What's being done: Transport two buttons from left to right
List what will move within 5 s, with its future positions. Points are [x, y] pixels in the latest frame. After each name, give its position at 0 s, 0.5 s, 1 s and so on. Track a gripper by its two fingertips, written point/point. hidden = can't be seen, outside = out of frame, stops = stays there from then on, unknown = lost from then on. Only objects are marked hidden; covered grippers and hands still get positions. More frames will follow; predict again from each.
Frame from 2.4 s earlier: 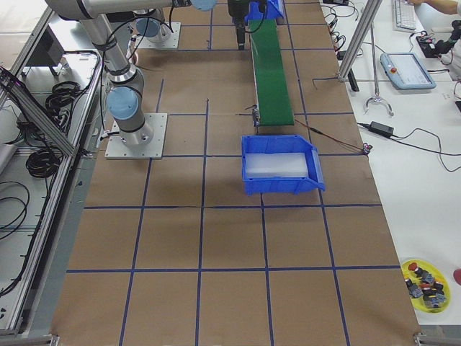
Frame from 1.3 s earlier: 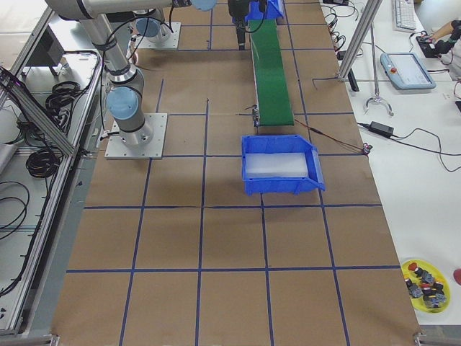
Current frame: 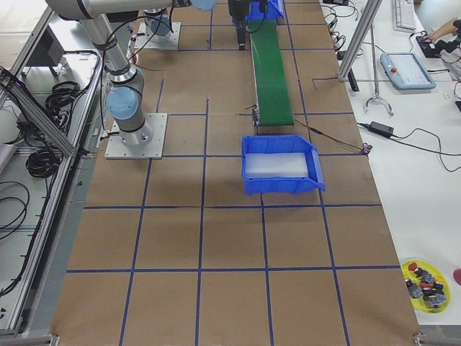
robot's left gripper: outside outside outside outside [242, 2]/[243, 9] [242, 5]/[242, 12] [243, 7]/[243, 11] outside/[247, 0] outside outside outside/[258, 2]

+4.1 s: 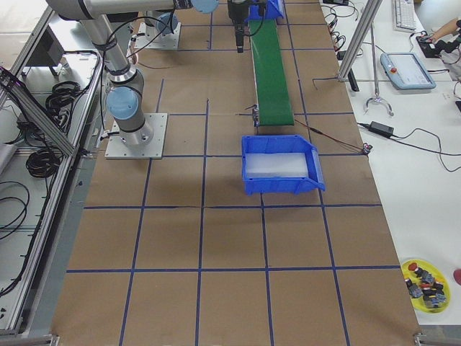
yellow-capped push button: hidden hidden hidden hidden [261, 25] [261, 28] [261, 30] [261, 33] [261, 36] [262, 38] [262, 40]
robot's left gripper: outside outside [258, 0]/[258, 4] [260, 15]/[260, 18] [261, 23]/[262, 26] [260, 26]/[260, 30] [266, 11]/[266, 20] outside/[266, 1] outside outside outside

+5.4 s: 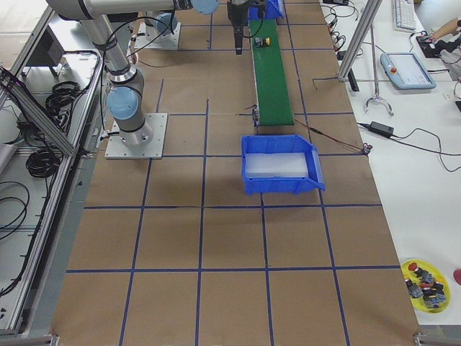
yellow-capped push button: [262, 42] [262, 44] [263, 46] [263, 49] [263, 51] [264, 53] [264, 56] [265, 58] [265, 61] [266, 63] [266, 66]
robot's left gripper: outside outside outside/[255, 6] [256, 4]/[257, 12] [257, 5]/[258, 11] [258, 4]/[259, 8] outside outside outside outside [259, 1]/[260, 4]

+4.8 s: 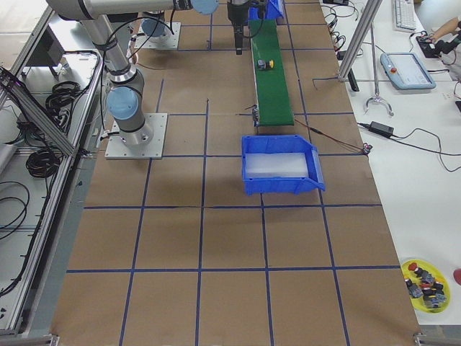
yellow-capped push button: [266, 65] [266, 67] [266, 70] [266, 72] [267, 74] [267, 76] [267, 79] [268, 82] [268, 85] [268, 87] [269, 90]
robot's left gripper: outside/[262, 1] [259, 8]/[260, 12] [259, 18]/[260, 21] [260, 22]/[261, 26] [260, 23]/[261, 27] [261, 18]/[263, 26] [262, 5]/[265, 14] outside/[257, 1] outside outside outside
robot's right gripper: [239, 41]/[239, 54] [240, 41]/[239, 54] [240, 41]/[240, 54] [243, 45]/[243, 58] [259, 52]/[259, 66] [268, 59]/[269, 73] [270, 63]/[271, 77] [270, 70]/[271, 83] [272, 74]/[272, 87] [272, 79]/[272, 92] [271, 82]/[271, 95]

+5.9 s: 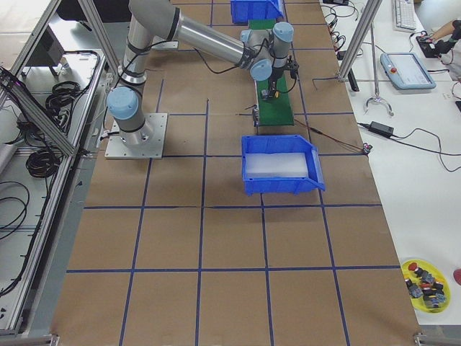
yellow-capped push button: [270, 94] [279, 113] [287, 131] [286, 148] [275, 160] [267, 163] [261, 166] stops
red-capped push button: hidden hidden hidden [265, 49] [265, 51] [266, 54] [266, 55] hidden hidden hidden [267, 67]
robot's right gripper: [269, 93]/[270, 99] [280, 87]/[281, 93] [296, 115]/[298, 122] [287, 149]/[288, 157] [274, 158]/[275, 166] [263, 163]/[264, 171] [262, 161]/[263, 174] [271, 154]/[272, 172] [286, 131]/[288, 149] [287, 84]/[290, 100] [277, 63]/[282, 77]

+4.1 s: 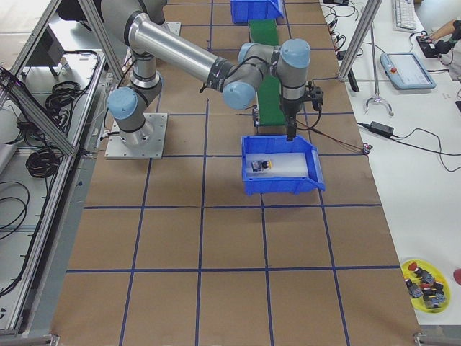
red-capped push button: hidden [267, 66] [267, 67] [268, 70] [268, 73] [269, 76] [269, 79] [270, 82] [270, 85] [271, 88] [271, 89]
robot's right gripper: [288, 123]/[290, 140] [284, 78]/[288, 93] [276, 61]/[280, 74] [272, 54]/[276, 68] [270, 55]/[271, 69] [269, 57]/[269, 72] [267, 62]/[267, 75] [271, 73]/[271, 86] [271, 79]/[272, 92] [272, 77]/[274, 90] [272, 84]/[273, 97]

